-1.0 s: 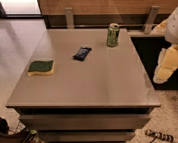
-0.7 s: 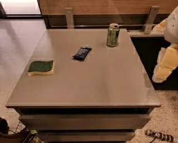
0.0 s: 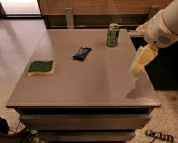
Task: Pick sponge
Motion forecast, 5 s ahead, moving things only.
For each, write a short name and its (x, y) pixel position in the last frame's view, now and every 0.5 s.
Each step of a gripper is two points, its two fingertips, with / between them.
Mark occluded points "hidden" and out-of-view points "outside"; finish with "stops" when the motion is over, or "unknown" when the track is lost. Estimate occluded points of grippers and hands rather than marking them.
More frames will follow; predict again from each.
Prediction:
green and yellow sponge: (41, 68) (41, 68) (41, 68) (41, 68) (41, 68) (41, 68) (41, 68) (41, 68) (41, 68) (37, 70) (35, 71)
robot gripper: (132, 72)/(137, 29) (109, 69)/(119, 31) (89, 63)/(104, 29) (86, 63)/(101, 29) (83, 64)/(99, 30) (68, 70)/(84, 37) (53, 76)/(70, 43) (44, 79)/(59, 46) (39, 84)/(54, 53) (36, 78)/(45, 61) (36, 77)/(42, 64)

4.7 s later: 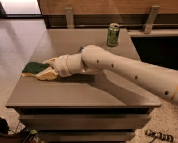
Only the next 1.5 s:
green and yellow sponge: (36, 70) (35, 71) (34, 71) (37, 65)
robot gripper: (36, 76)/(43, 63) (36, 77)/(42, 65) (35, 77)/(41, 65) (38, 72)/(44, 58)

